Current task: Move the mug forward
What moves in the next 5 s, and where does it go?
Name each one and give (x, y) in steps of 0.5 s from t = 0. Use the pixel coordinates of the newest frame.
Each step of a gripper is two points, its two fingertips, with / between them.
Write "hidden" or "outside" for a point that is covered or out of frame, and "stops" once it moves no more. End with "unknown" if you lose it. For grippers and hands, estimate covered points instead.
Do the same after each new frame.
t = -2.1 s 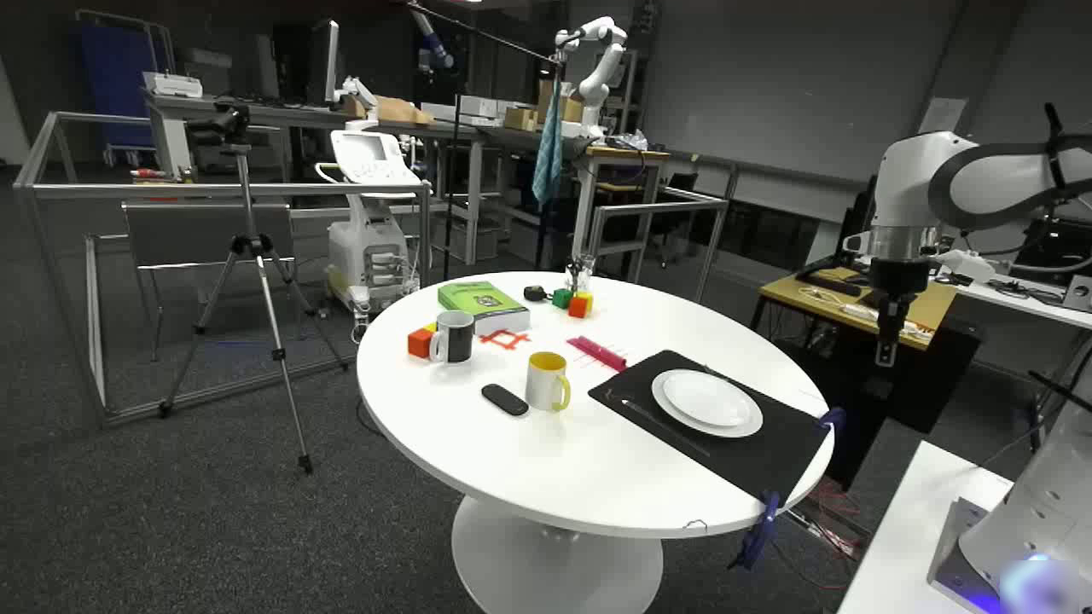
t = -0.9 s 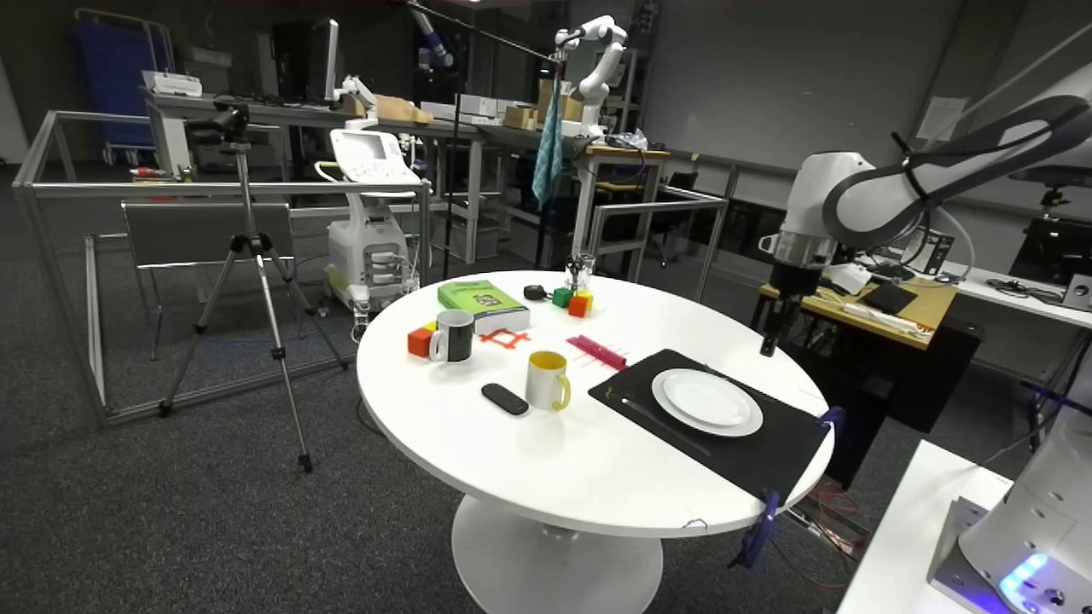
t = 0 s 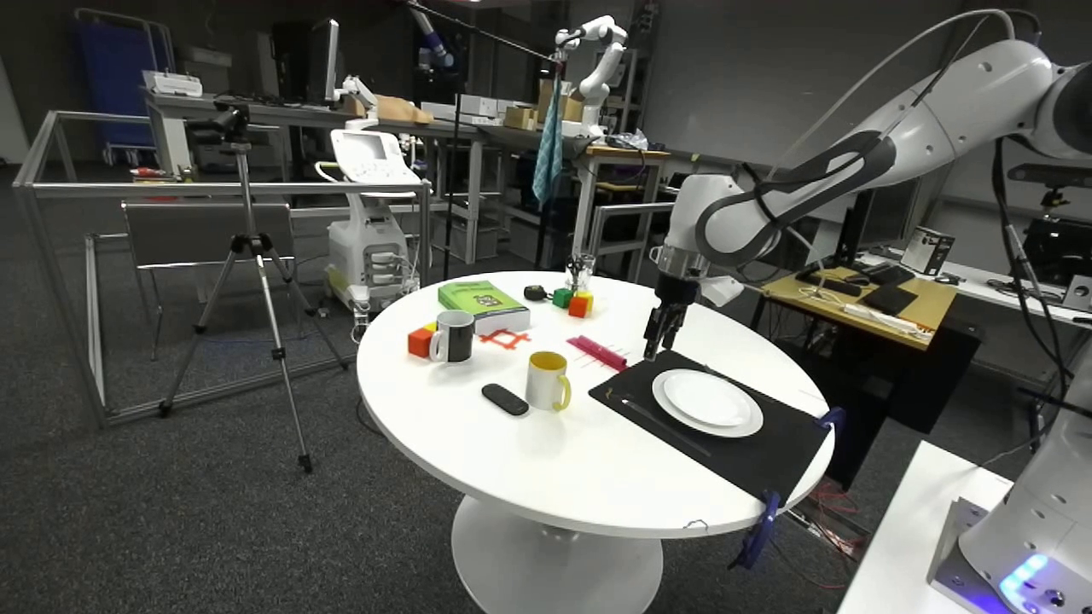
gripper: (665, 348)/(649, 359) (652, 357)/(637, 368) (653, 359)/(639, 370) (651, 359)/(637, 370) (638, 359)/(624, 373) (617, 361)/(599, 375) (600, 365)/(578, 377) (589, 371)/(564, 383) (578, 374)/(553, 386) (565, 383)/(555, 387) (561, 384)/(556, 386)

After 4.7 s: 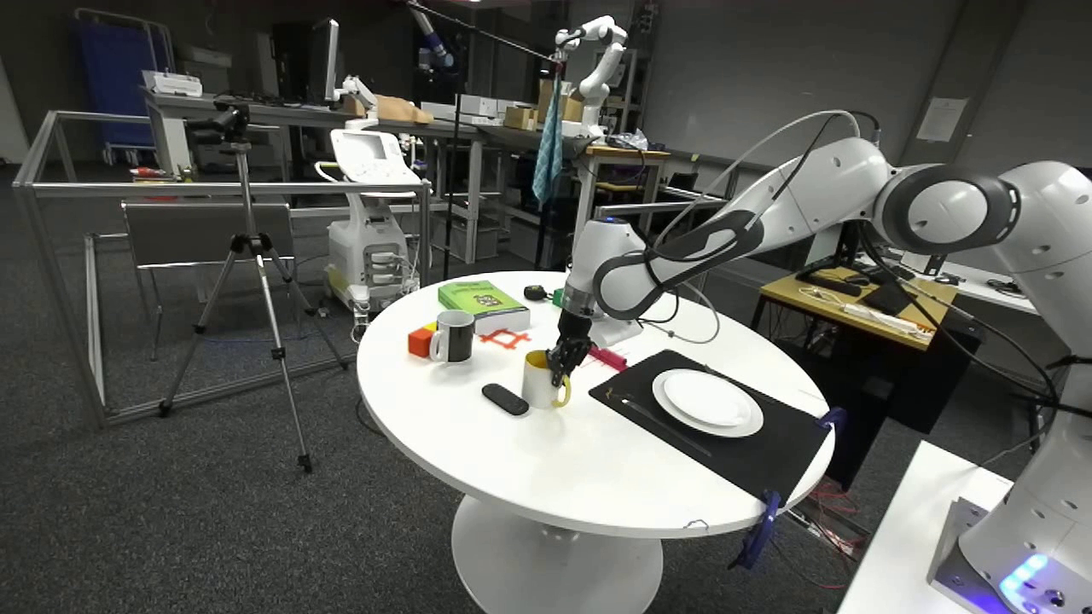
white and yellow mug: (544, 380) (544, 380) (537, 380) (564, 380) (590, 380) (609, 389) (618, 404) (622, 420) (620, 427) (630, 432) (644, 433)
gripper: (562, 384)/(556, 386) (560, 385)/(555, 387) (556, 386)/(550, 388) (578, 387)/(572, 390) (608, 385)/(603, 388) (634, 393)/(629, 396) (635, 401)/(629, 405) (641, 424)/(635, 427) (638, 433)/(631, 436) (649, 441)/(642, 444) (667, 442)/(659, 445)

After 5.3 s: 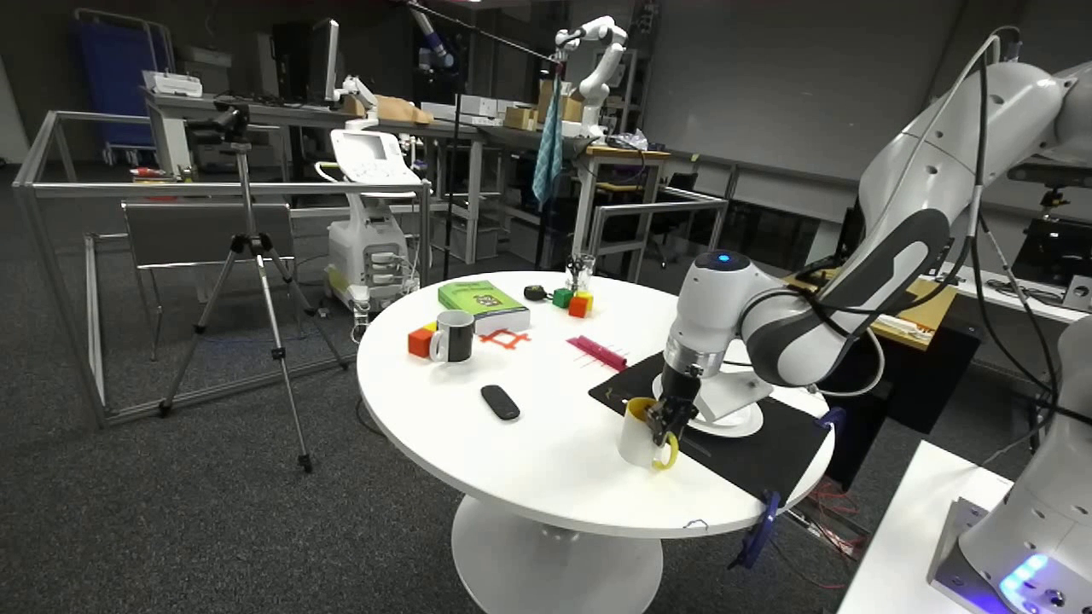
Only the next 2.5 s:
gripper: (671, 437)/(657, 443) (681, 428)/(649, 444) (690, 423)/(657, 441) (702, 396)/(670, 413) (726, 360)/(695, 375) (741, 362)/(721, 380)

